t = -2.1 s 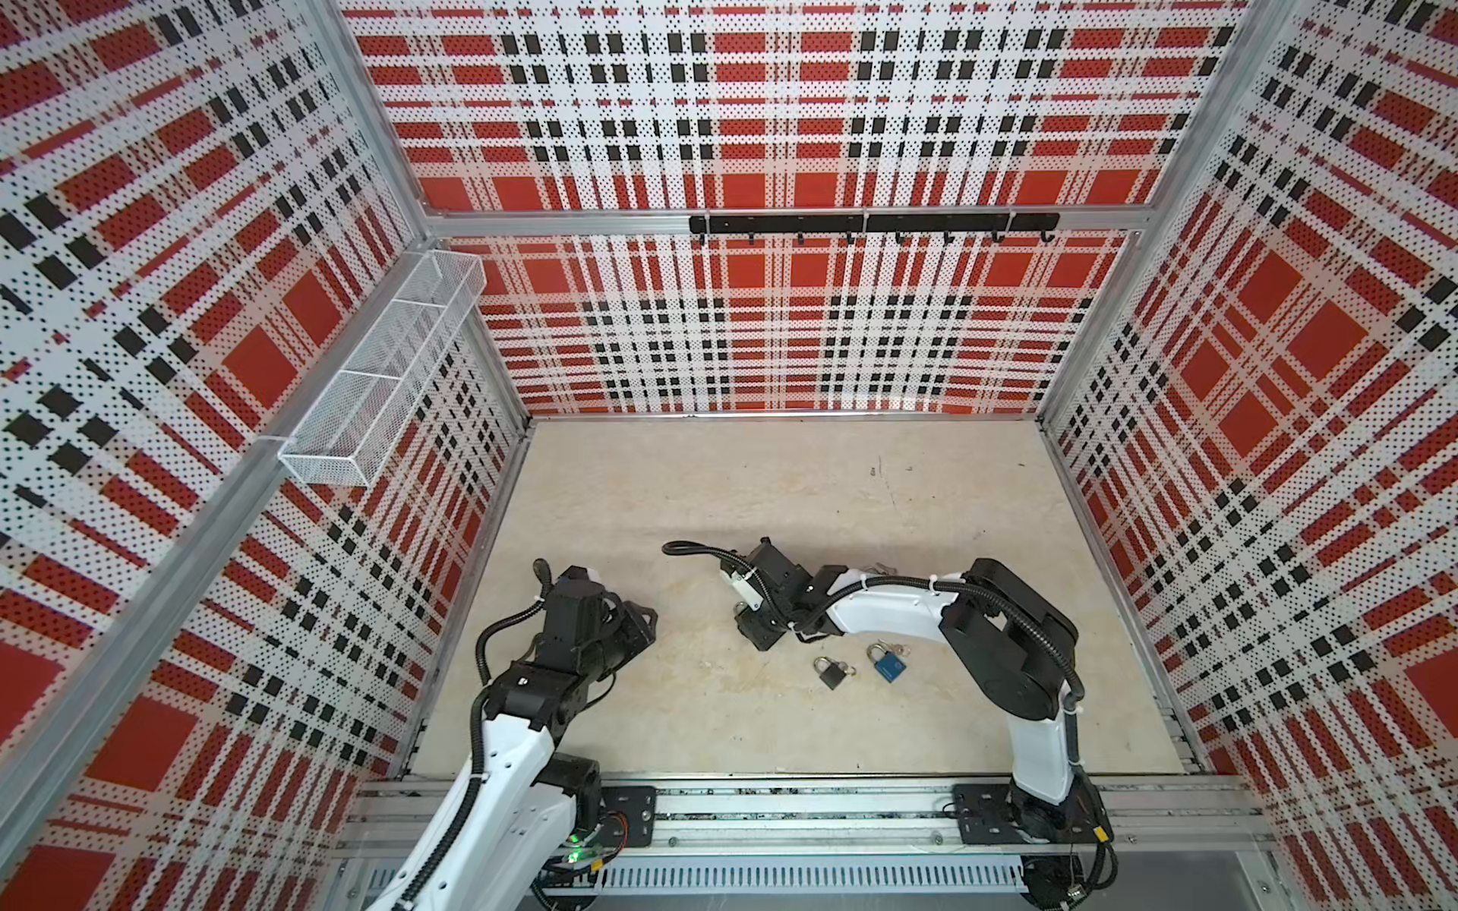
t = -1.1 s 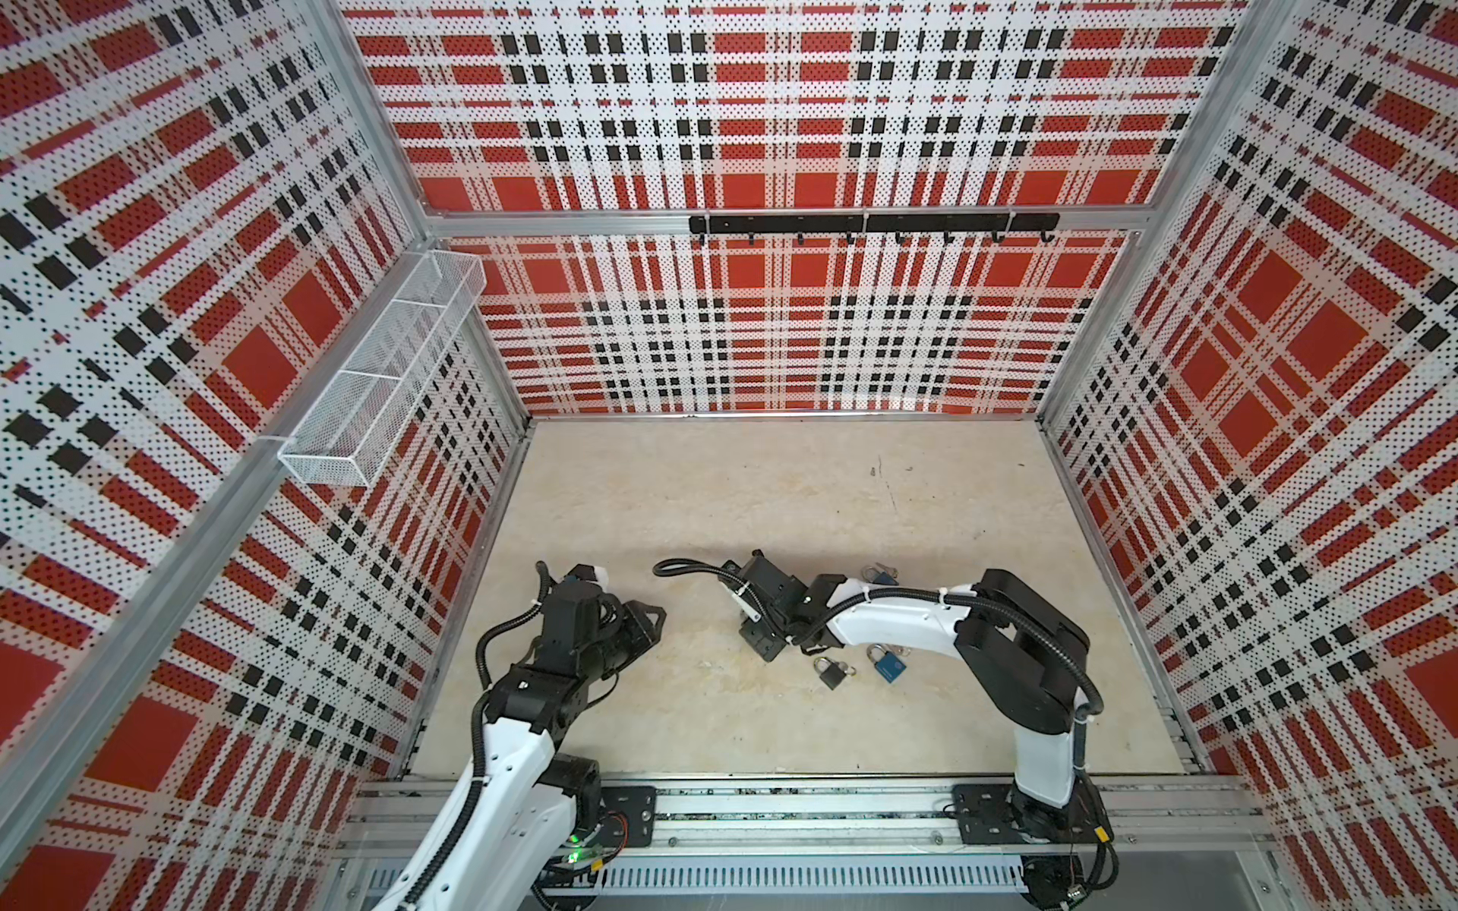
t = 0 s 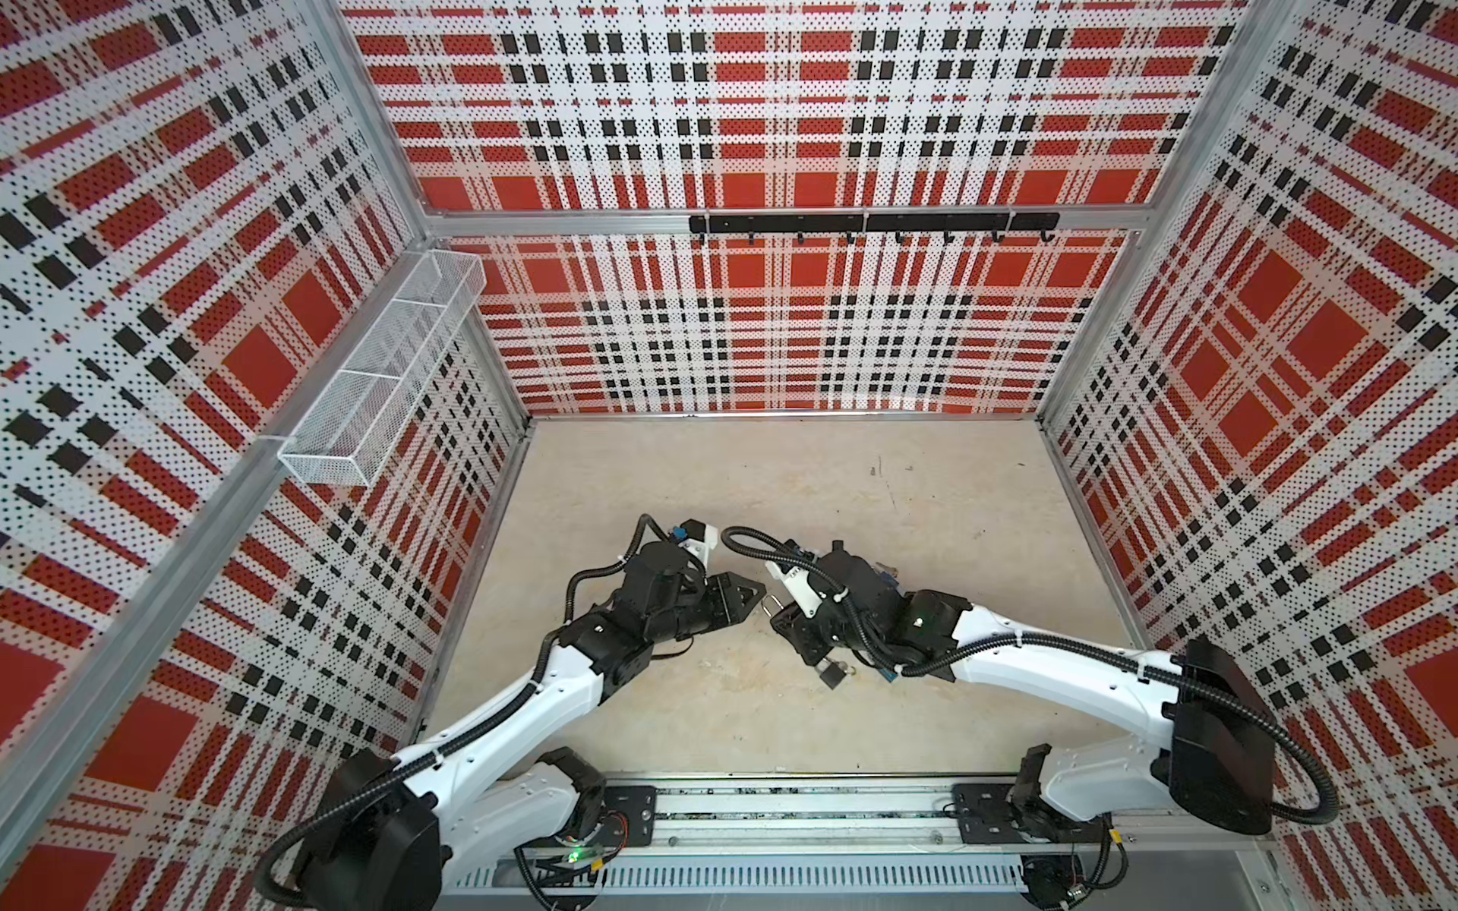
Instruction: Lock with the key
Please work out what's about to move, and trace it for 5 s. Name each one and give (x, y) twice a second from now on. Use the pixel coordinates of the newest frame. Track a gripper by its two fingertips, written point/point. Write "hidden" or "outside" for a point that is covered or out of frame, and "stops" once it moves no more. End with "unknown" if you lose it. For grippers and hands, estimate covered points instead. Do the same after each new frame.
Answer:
black padlock: hidden (777, 606) (777, 606) (782, 578) (788, 546) (797, 526) (803, 526) (804, 527) (804, 530) (804, 534) (802, 543)
robot's left gripper: (753, 594)/(765, 591) (767, 597)/(775, 595) (771, 596)/(775, 595) (771, 592)/(772, 592) (766, 555)/(767, 554) (783, 514)/(784, 513) (788, 517)/(788, 517) (790, 518)/(790, 518) (788, 517)/(788, 516) (769, 514)/(778, 504) (769, 530)/(779, 526)
robot's right gripper: (775, 624)/(787, 612) (775, 623)/(787, 612) (774, 623)/(787, 612) (770, 620)/(791, 602) (800, 578)/(822, 567) (807, 560)/(828, 543) (810, 540)/(829, 524) (808, 537)/(817, 530) (806, 540)/(810, 536) (809, 537)/(813, 533) (811, 571)/(814, 567)

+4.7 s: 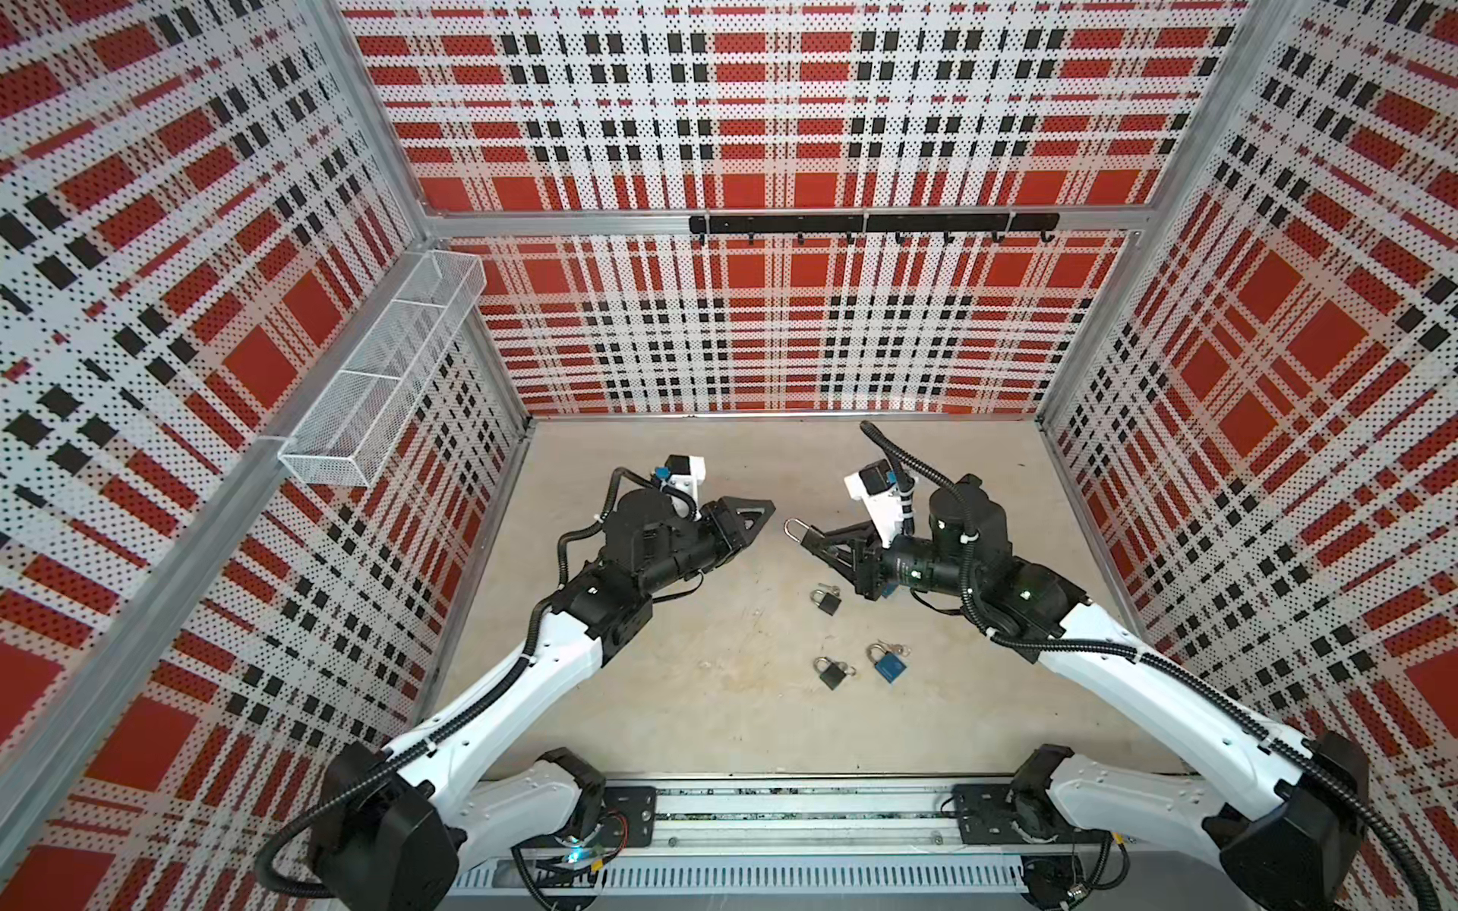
black padlock: (804, 535) (801, 547) (797, 558) stops
robot's left gripper: (763, 516)/(773, 507) (771, 537)/(780, 536) (771, 558)/(778, 557) (759, 547)/(765, 546) (775, 555)/(782, 555) (777, 557)/(779, 557) (777, 556)/(778, 556) (777, 556)/(779, 556) (783, 557)/(783, 557) stops
robot's right gripper: (812, 545)/(815, 542) (810, 576)/(813, 573) stops

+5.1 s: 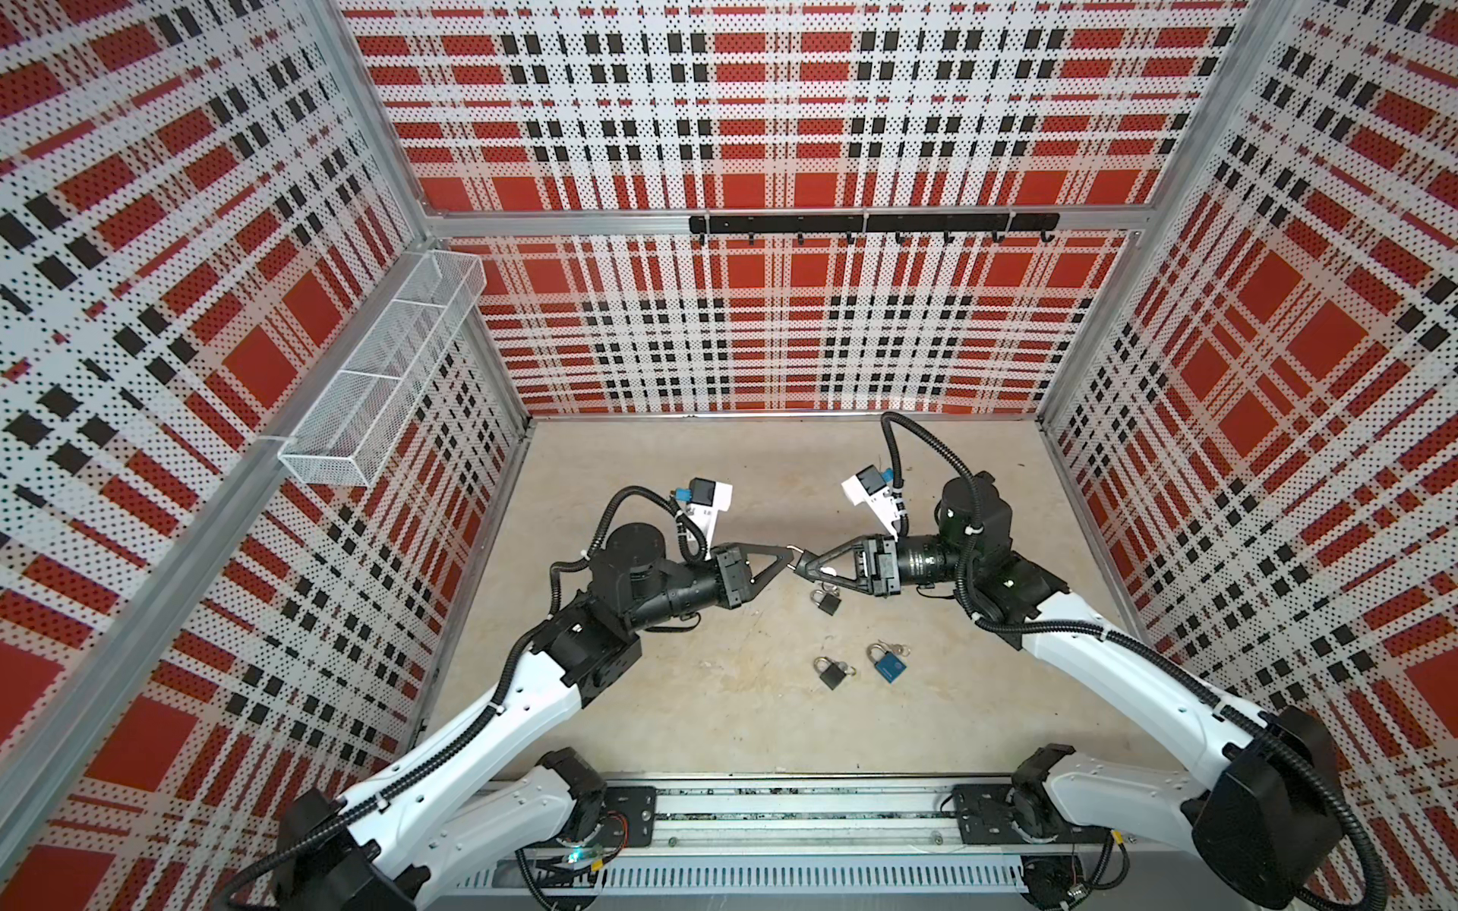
black padlock: (804, 560) (802, 565) (800, 565) (796, 563) (790, 559) (786, 558) (778, 551) (773, 549) (770, 548) (761, 544) (750, 540)
robot's left gripper: (792, 558)/(794, 558) (792, 565)/(793, 565) (794, 567)/(795, 567) (789, 563)/(791, 563) (781, 555)/(782, 554) (773, 553)/(774, 553) (761, 543)/(762, 543) (757, 543)/(758, 543) (755, 542)/(756, 542) (747, 544)/(748, 543) (741, 546)/(741, 545)

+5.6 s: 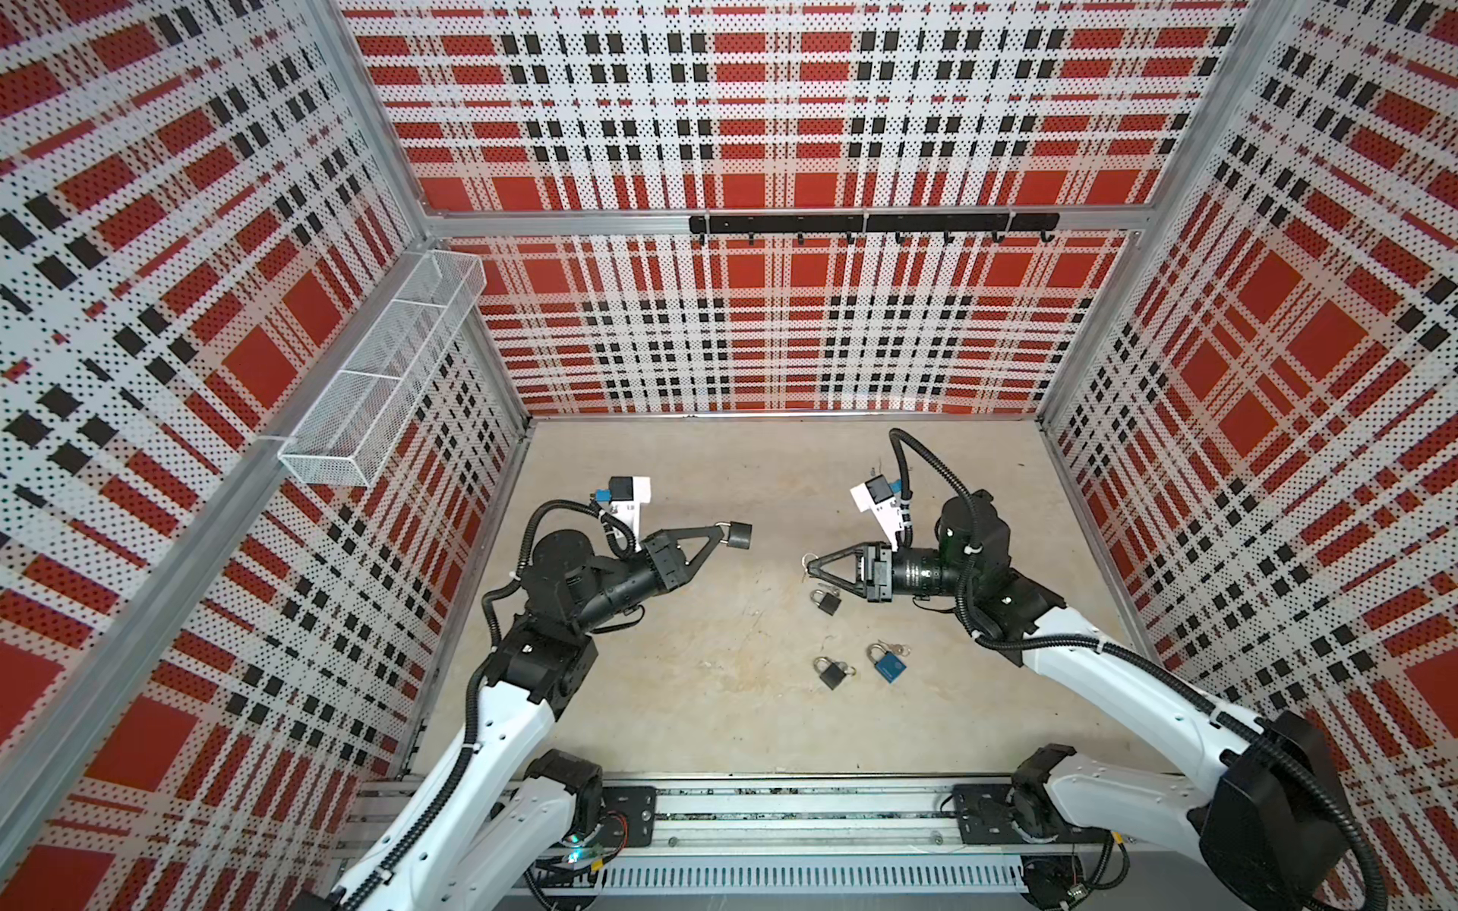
black padlock: (736, 535) (743, 575) (751, 616) (759, 656) (766, 648) stops
robot's left gripper: (719, 532)/(720, 532) (746, 599)/(748, 599) (745, 647)/(747, 646) (753, 651)/(754, 651) (764, 641)/(765, 641) (748, 624)/(765, 622) (694, 581)/(715, 576) (664, 589)/(686, 582) (660, 593)/(682, 585) stops
robot's right gripper: (810, 568)/(810, 568) (826, 573)/(826, 573) (838, 581)/(838, 581) (838, 582)/(838, 582) (839, 584)/(839, 584) (839, 586)/(839, 586) (817, 621)/(817, 621) (796, 637)/(796, 637) (791, 638)/(791, 638) (785, 638)/(785, 638) (772, 632)/(778, 629)

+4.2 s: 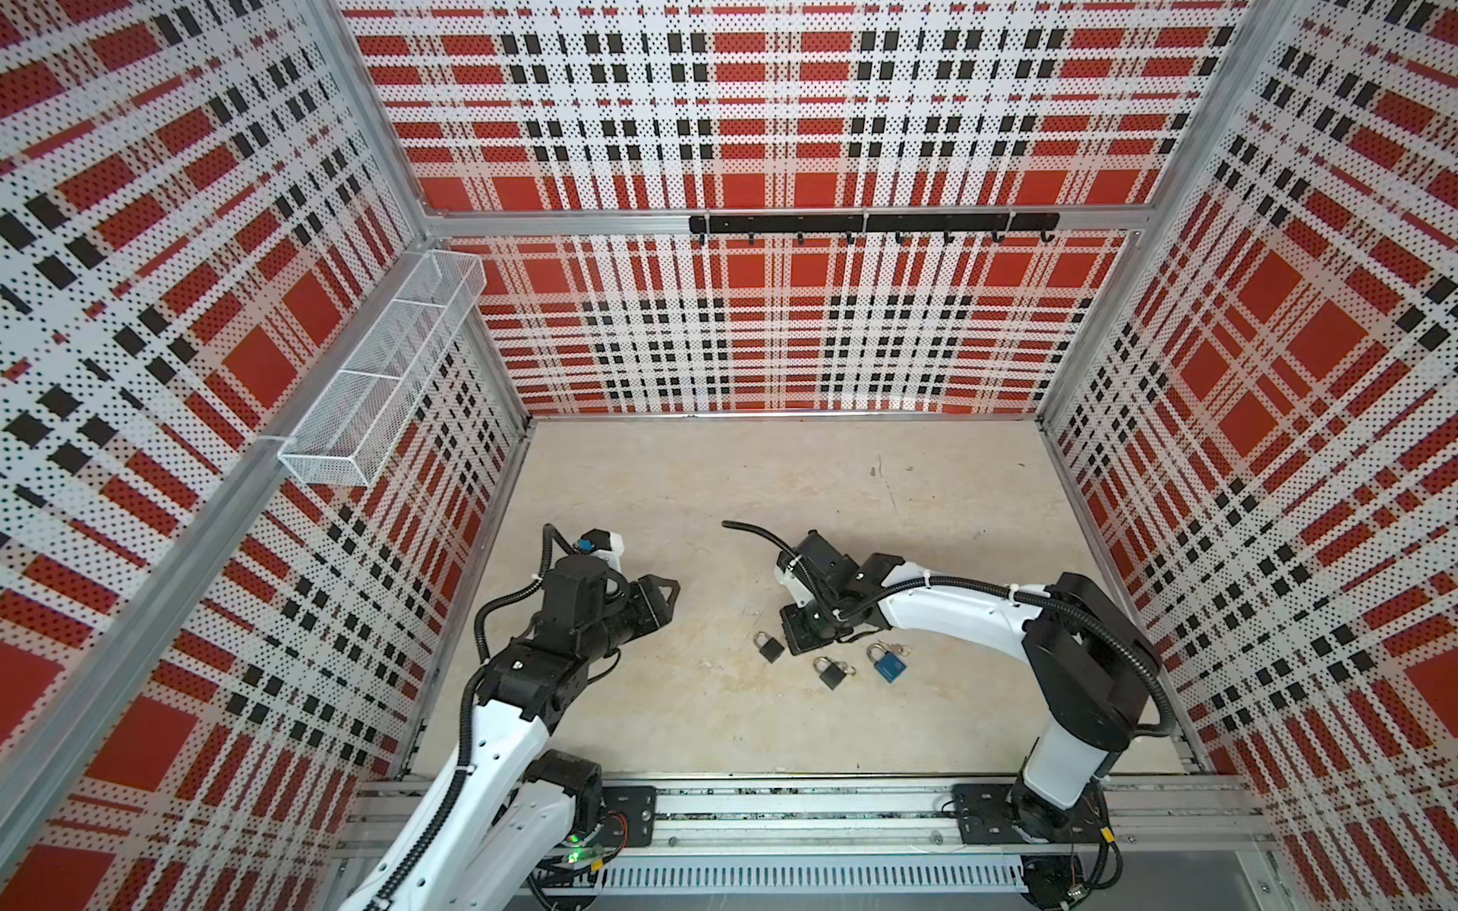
robot's left gripper: (655, 596)/(677, 587) (653, 597)/(674, 588) (653, 598)/(674, 588) (667, 574)/(693, 571) (674, 527)/(710, 529) (612, 498)/(676, 493) (581, 526)/(644, 522) (599, 530)/(655, 534) (595, 528)/(651, 530) stops
robot's right gripper: (789, 641)/(789, 641) (779, 637)/(781, 636) (771, 629)/(779, 626) (797, 569)/(809, 565) (912, 520)/(972, 517) (946, 527)/(1010, 531) (969, 539)/(1033, 549) (974, 552)/(1036, 563) (966, 535)/(1026, 543) (959, 526)/(1017, 530) (960, 529)/(1016, 534)

